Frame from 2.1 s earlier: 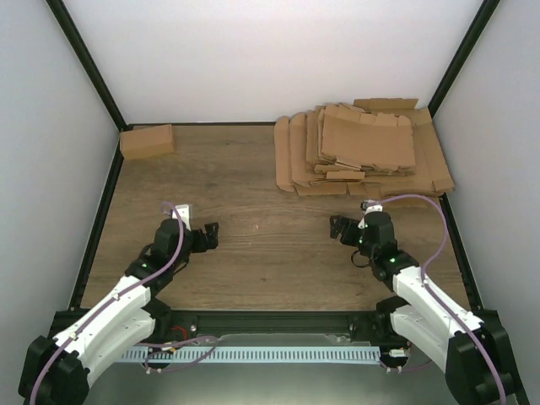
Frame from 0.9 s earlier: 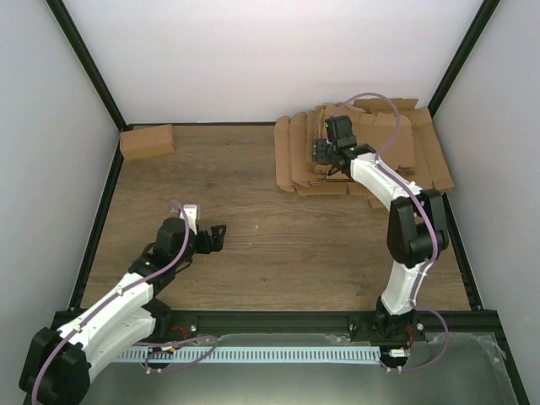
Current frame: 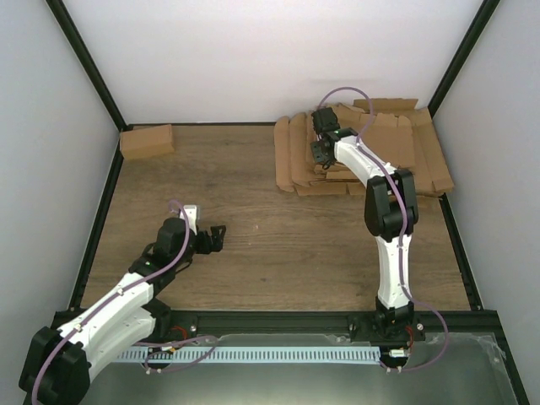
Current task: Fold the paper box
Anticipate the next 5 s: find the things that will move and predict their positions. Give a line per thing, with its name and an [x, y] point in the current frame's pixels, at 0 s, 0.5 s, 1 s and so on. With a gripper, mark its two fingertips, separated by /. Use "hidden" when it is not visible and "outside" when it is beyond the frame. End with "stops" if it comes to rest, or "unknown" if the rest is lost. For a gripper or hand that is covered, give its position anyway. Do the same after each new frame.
brown cardboard box blank: [368, 140] [376, 138] [382, 125] [344, 145] [302, 179] [282, 198] [282, 198] [282, 198] [282, 201] [282, 205] [279, 213]
robot's left gripper: [199, 226]/[225, 227] [199, 226]/[225, 227] [199, 226]/[225, 227] [198, 227]/[225, 228] [198, 229]/[224, 225] [209, 230]/[231, 219] [229, 233]/[245, 218] [242, 238]/[254, 224] [250, 235]/[260, 223] [254, 224]/[254, 224] [244, 227]/[244, 227]
robot's right gripper: [323, 152]/[334, 149] [331, 153]/[336, 151] [345, 133]/[345, 133] [317, 141]/[317, 141] [249, 244]/[273, 222] [269, 217]/[296, 207] [281, 217]/[305, 211] [279, 223]/[300, 219] [276, 230]/[295, 228] [277, 234]/[295, 232] [284, 221]/[306, 218]

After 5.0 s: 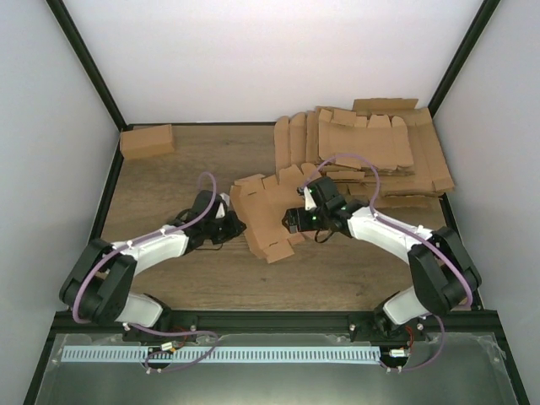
brown cardboard box blank: [279, 212] [284, 227] [298, 240] [305, 241] [305, 238] [304, 235] [298, 236] [290, 236] [284, 237] [283, 238] [287, 241]
robot's left gripper: [245, 227]/[245, 226] [237, 233]/[237, 233] [254, 239]/[254, 239] [264, 236]/[264, 236] [265, 232]/[265, 232] [260, 231]/[261, 231] [256, 220]/[256, 220] [247, 211]/[248, 211] [255, 207]/[255, 207] [261, 209]/[262, 209] [263, 213]/[264, 213]
robot's right gripper: [283, 222]/[306, 219] [311, 202]/[335, 203] [301, 220]/[321, 221] [300, 242]/[314, 244] [304, 234]/[316, 234] [313, 207]/[332, 206] [308, 210]/[330, 210] [306, 209]/[327, 209] [300, 227]/[315, 228] [292, 226]/[303, 227] [302, 201]/[312, 203]

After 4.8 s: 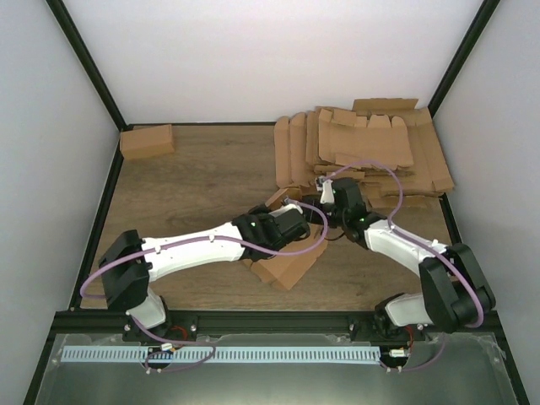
brown cardboard box blank: [286, 240] [288, 243] [286, 245] [283, 247] [281, 249] [282, 250] [290, 252] [294, 254] [293, 256] [287, 257] [284, 257]
robot's left gripper: [263, 210]/[263, 211] [265, 214]/[265, 215] [267, 216]/[267, 217] [272, 216]/[279, 228] [253, 184]/[273, 195] [260, 214]/[272, 218] [267, 220]/[277, 225] [272, 222]/[285, 227] [273, 223]/[284, 228] [272, 228]/[283, 233] [270, 228]/[280, 232]
robot's right gripper: [292, 206]/[302, 208] [302, 202]/[314, 203] [306, 202]/[310, 201] [311, 212]/[311, 212] [313, 214]/[314, 214] [313, 213]/[313, 213] [309, 218]/[309, 218] [309, 218]/[309, 218] [310, 217]/[311, 217] [309, 225]/[310, 225] [311, 223]/[316, 223]

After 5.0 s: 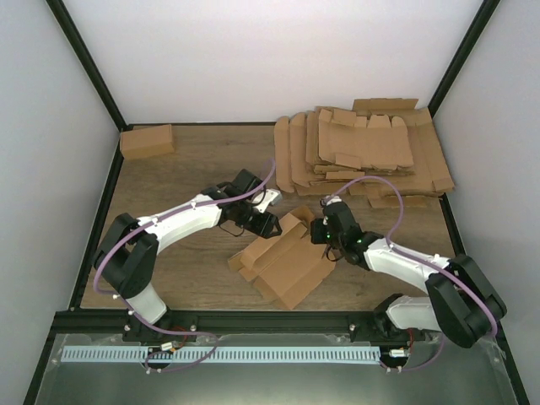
brown cardboard box blank: [284, 257] [282, 256] [281, 253] [280, 251] [276, 246] [270, 239] [273, 247] [274, 251] [275, 254] stops
robot's left gripper: [270, 228]/[280, 232] [270, 228]/[279, 232] [266, 225]/[276, 228] [266, 224]/[276, 228] [260, 218]/[270, 221] [254, 212]/[263, 214] [260, 218]/[269, 221] [262, 220]/[272, 223] [262, 222]/[271, 226] stops
robot's right gripper: [311, 224]/[316, 224] [305, 226]/[312, 225] [302, 222]/[311, 221] [302, 219]/[306, 218] [299, 218]/[299, 218] [293, 216]/[293, 216] [296, 229]/[296, 229] [290, 238]/[292, 237] [285, 238]/[295, 235] [299, 219]/[314, 217] [304, 217]/[314, 217]

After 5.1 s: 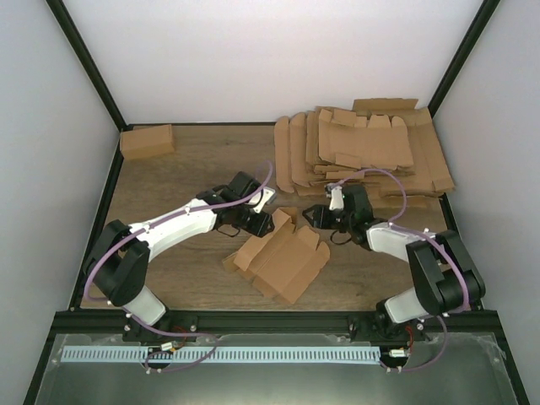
brown cardboard box blank: [278, 255] [279, 256] [280, 257] [281, 257] [284, 257] [288, 254] [292, 252] [295, 252] [298, 252] stops
robot's right gripper: [304, 212]/[314, 213] [295, 205]/[301, 205] [296, 221]/[301, 220] [298, 223]/[304, 221] [295, 222]/[303, 217] [291, 224]/[301, 218] [294, 223]/[304, 217] [295, 219]/[301, 216] [293, 221]/[294, 220] [291, 228]/[292, 228] [288, 238]/[298, 233]

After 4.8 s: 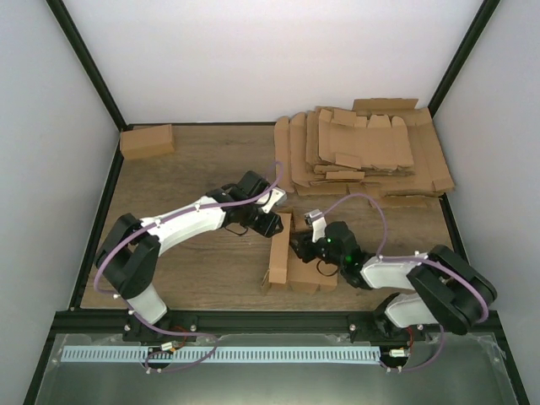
brown cardboard box blank: [300, 252] [300, 251] [300, 251] [303, 245] [299, 237] [293, 227] [287, 217] [285, 209] [285, 222] [278, 241] [280, 241]
robot's left gripper: [273, 224]/[281, 229] [272, 223]/[281, 228] [273, 223]/[281, 228] [273, 220]/[281, 225] [267, 212]/[280, 218] [262, 203]/[277, 207] [261, 189]/[272, 192] [262, 186]/[271, 188] [264, 196]/[272, 197] [267, 213]/[274, 214] [268, 208]/[276, 209]
robot's right gripper: [286, 238]/[294, 234] [309, 218]/[320, 214] [301, 215]/[308, 212] [289, 214]/[297, 210] [284, 217]/[291, 212] [276, 206]/[285, 198] [271, 192]/[280, 185] [271, 189]/[281, 182] [272, 203]/[275, 202] [271, 228]/[279, 224] [295, 221]/[306, 216]

